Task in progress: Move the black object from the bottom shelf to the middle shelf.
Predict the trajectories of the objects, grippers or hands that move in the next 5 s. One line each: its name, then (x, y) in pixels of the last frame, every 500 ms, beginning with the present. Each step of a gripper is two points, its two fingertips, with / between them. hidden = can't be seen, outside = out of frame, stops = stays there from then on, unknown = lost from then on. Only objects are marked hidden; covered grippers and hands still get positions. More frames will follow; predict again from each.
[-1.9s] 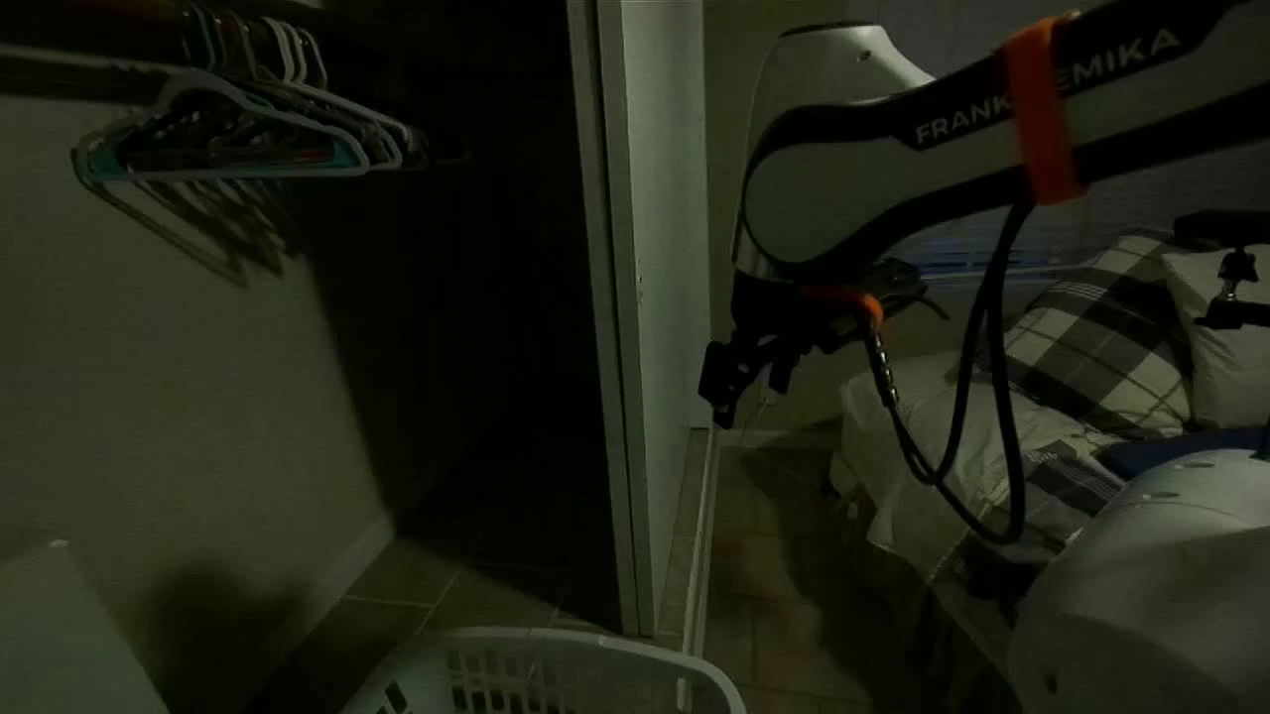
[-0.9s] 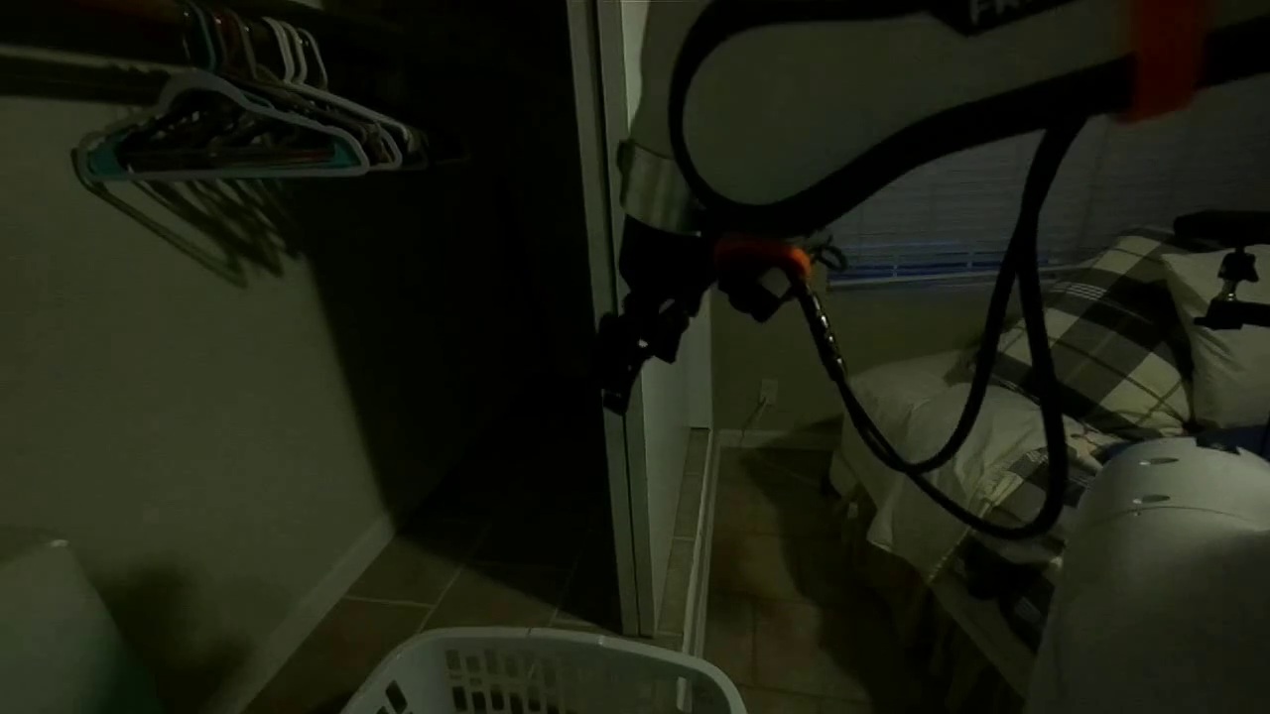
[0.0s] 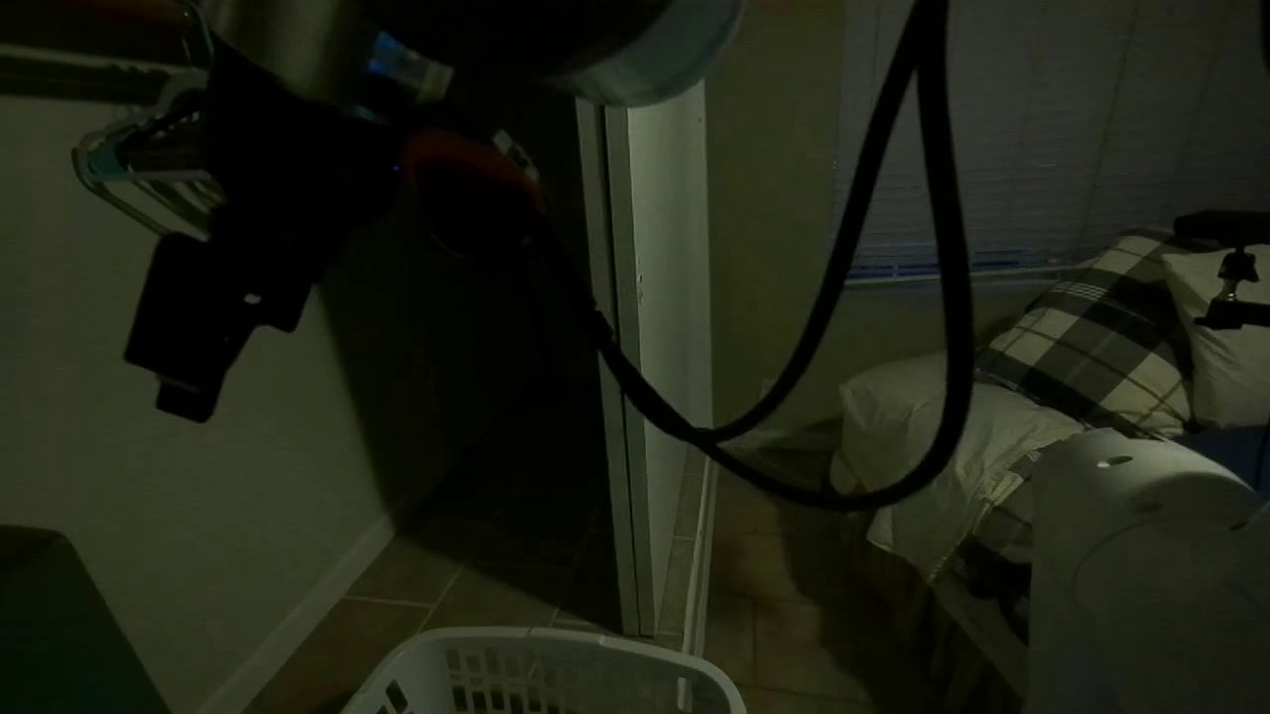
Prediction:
gripper: (274, 325)/(191, 406) (248, 329)/(163, 410) (136, 273)/(40, 353) outside outside outside outside outside outside outside outside

